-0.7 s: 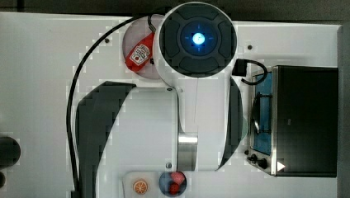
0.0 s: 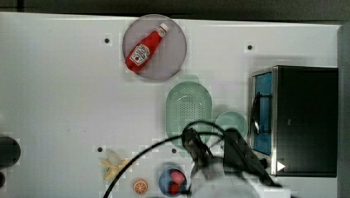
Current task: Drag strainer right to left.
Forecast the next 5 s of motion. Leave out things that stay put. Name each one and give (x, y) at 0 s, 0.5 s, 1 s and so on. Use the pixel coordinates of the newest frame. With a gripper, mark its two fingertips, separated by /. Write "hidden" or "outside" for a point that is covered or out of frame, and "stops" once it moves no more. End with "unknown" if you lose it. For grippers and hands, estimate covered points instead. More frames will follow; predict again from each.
green oval strainer: (189, 115) (189, 115) (189, 115) (189, 115) (178, 115) (167, 115) (156, 115) (143, 114) (124, 114) (107, 114) (95, 113)
gripper: (217, 174)/(194, 140) (200, 146)/(187, 121) (180, 132)/(174, 109) (175, 124)/(172, 102) (171, 131)/(169, 110) (157, 127)/(156, 106) (143, 130)/(141, 108) (131, 127)/(132, 105) (111, 123)/(111, 102) (96, 126)/(96, 104) (79, 126)/(81, 104)

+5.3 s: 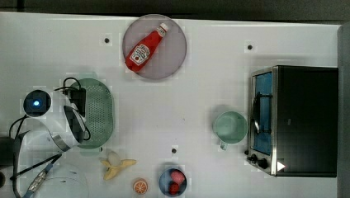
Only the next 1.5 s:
green oval strainer: (90, 113) (81, 113) (76, 113) (75, 113)
gripper: (75, 122)/(77, 100) (69, 123)/(71, 102) (64, 125)/(65, 103) (76, 131)/(75, 108)

